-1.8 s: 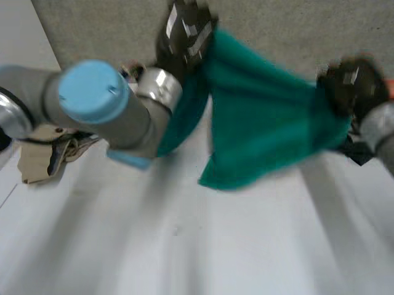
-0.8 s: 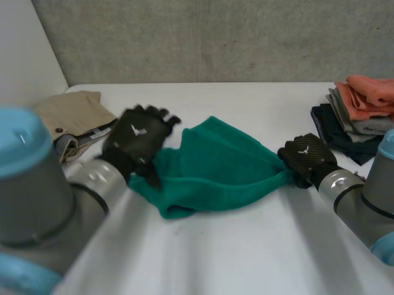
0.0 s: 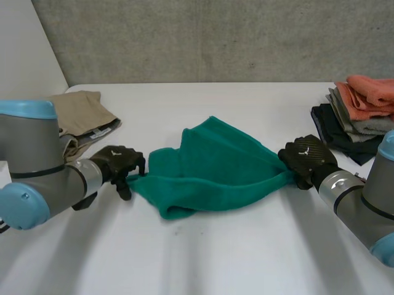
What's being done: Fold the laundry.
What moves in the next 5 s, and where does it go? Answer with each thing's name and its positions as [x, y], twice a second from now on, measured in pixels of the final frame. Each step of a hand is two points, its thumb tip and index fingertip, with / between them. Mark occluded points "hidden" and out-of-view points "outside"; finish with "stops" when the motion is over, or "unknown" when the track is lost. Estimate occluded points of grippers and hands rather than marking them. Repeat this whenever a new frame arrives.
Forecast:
green towel: [212, 171] [219, 160] [219, 94] [215, 71] [217, 135] [228, 187] [221, 52] [214, 104] [210, 142] [210, 161] [222, 182]
left black robot hand: [127, 197]/[142, 174] [126, 160]/[132, 147] outside outside [107, 163]/[116, 146] [110, 192]/[126, 173] outside [110, 149]/[120, 129] [94, 176]/[104, 156] [82, 203]/[94, 181] [83, 183]/[96, 164]
right black robot hand: [298, 185]/[284, 164] [326, 147]/[311, 128] outside outside [347, 147]/[332, 129] [364, 197]/[342, 179] outside [321, 146]/[310, 128] [327, 166]/[316, 148] [346, 196]/[327, 177] [364, 190]/[343, 171]

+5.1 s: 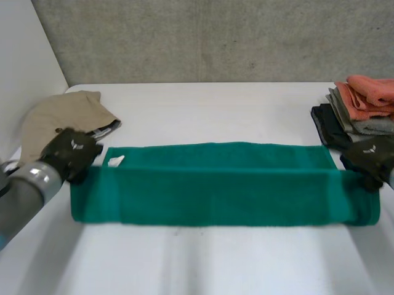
green towel: [225, 187] [224, 179] [222, 171] [237, 171] [272, 181] [232, 184] [232, 184] [218, 186] [212, 187] stops
left black robot hand: [84, 176]/[97, 158] [101, 171]/[117, 137] [118, 165]/[136, 117] [122, 167]/[141, 114] [113, 165]/[132, 108] [118, 169]/[138, 112] [140, 166]/[163, 108] [158, 151]/[178, 88] [180, 182]/[190, 126] [189, 175]/[208, 121] [209, 162]/[250, 104]
right black robot hand: [367, 187]/[347, 168] [358, 197]/[339, 169] [349, 206]/[331, 171] [376, 191]/[366, 176] [332, 140]/[318, 120] [164, 192]/[155, 179] [304, 208]/[288, 186] [244, 203]/[220, 155] [233, 205]/[212, 152] [243, 206]/[220, 154] [232, 227]/[204, 176]

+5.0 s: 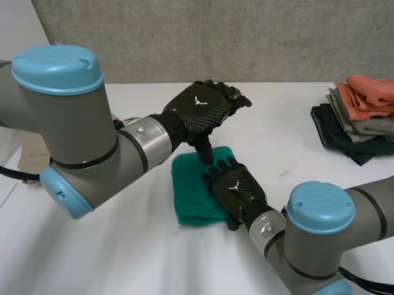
green towel: [209, 187] [205, 179] [205, 178] [205, 176] [227, 130] [297, 89] [377, 81] stops
tan shorts: [63, 132] [63, 132] [63, 132] [63, 132] [63, 132] [63, 132] [63, 132] [63, 132] [63, 132] [73, 123] [206, 150]
left black robot hand: [209, 162]/[250, 104] [207, 164]/[247, 107] [207, 166]/[247, 109] [206, 166]/[246, 110] [198, 148]/[237, 88] [191, 138]/[230, 74] [189, 132]/[225, 63] [182, 108]/[215, 28] [45, 145]/[62, 100] [66, 118]/[75, 104] [198, 143]/[210, 116]
right black robot hand: [232, 227]/[204, 176] [225, 198]/[210, 175] [229, 209]/[210, 173] [226, 197]/[212, 174] [245, 139]/[232, 117] [259, 97]/[247, 75] outside outside [252, 178]/[220, 124] [268, 209]/[235, 156] [295, 184]/[273, 124]

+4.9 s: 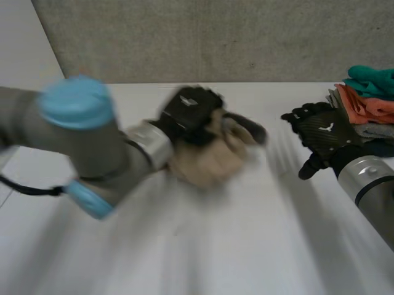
tan shorts: [206, 146] [207, 165] [206, 172] [214, 166] [225, 169] [225, 172] [225, 172] [222, 169] [231, 162] [225, 178] [215, 195]
left black robot hand: [208, 139]/[219, 114] [160, 160]/[175, 128] [130, 161]/[144, 134] [129, 143]/[137, 130] [137, 136]/[147, 109] [178, 167]/[195, 120] [233, 223]/[252, 180] [230, 208]/[244, 175] [165, 172]/[182, 131] [147, 186]/[161, 145] [151, 220]/[160, 181]
right black robot hand: [302, 176]/[283, 117] [264, 216]/[233, 152] [240, 214]/[212, 163] [258, 153]/[246, 132] [294, 128]/[279, 97] [306, 148]/[283, 101] [301, 161]/[285, 135] [298, 160]/[287, 141] [319, 130]/[304, 111] [301, 137]/[287, 118] [279, 154]/[266, 135]

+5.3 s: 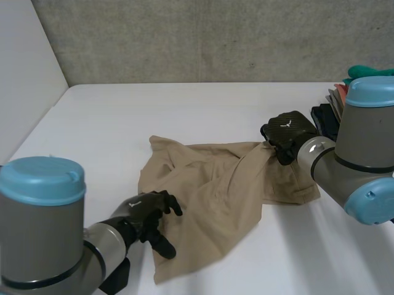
tan shorts: [215, 195] [217, 194] [211, 191] [209, 48] [209, 129] [209, 210] [203, 218] [202, 218] [195, 207] [190, 201] [193, 194]
left black robot hand: [171, 254]/[180, 214] [178, 254]/[183, 240] [117, 209]/[125, 194] outside outside [127, 270]/[142, 253] [165, 165]/[198, 116] [188, 154]/[201, 144] [136, 157]/[143, 141] [112, 153]/[121, 108] [126, 251]/[140, 190]
right black robot hand: [280, 159]/[267, 141] [286, 157]/[275, 139] [322, 198]/[297, 178] outside outside [315, 228]/[289, 208] [302, 232]/[281, 213] [298, 234]/[280, 214] [296, 224]/[278, 205] [283, 194]/[270, 174] [277, 175]/[268, 156]

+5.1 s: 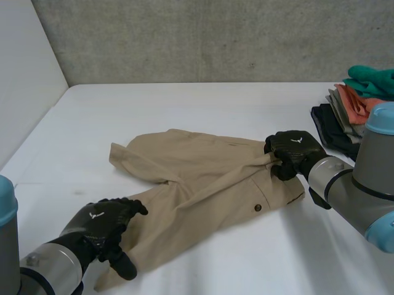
tan shorts: [194, 193] [202, 187] [211, 143] [205, 82] [202, 151] [195, 204] [189, 210] [186, 206] [185, 205] [185, 203] [185, 195]
left black robot hand: [130, 275]/[146, 213] [123, 212]/[135, 174] [115, 103]/[123, 84] [120, 66]/[128, 44] [117, 196]/[129, 176] [136, 203]/[162, 172] [144, 162]/[165, 135] [131, 155]/[148, 126] [121, 170]/[142, 132] [117, 209]/[138, 161] [121, 279]/[140, 219]
right black robot hand: [276, 172]/[267, 153] [305, 165]/[292, 146] [324, 114]/[311, 95] [297, 65]/[288, 45] [301, 166]/[285, 148] [306, 228]/[285, 209] [304, 232]/[283, 213] [303, 231]/[283, 212] [302, 228]/[283, 209] [297, 214]/[281, 195] [288, 187]/[278, 168]

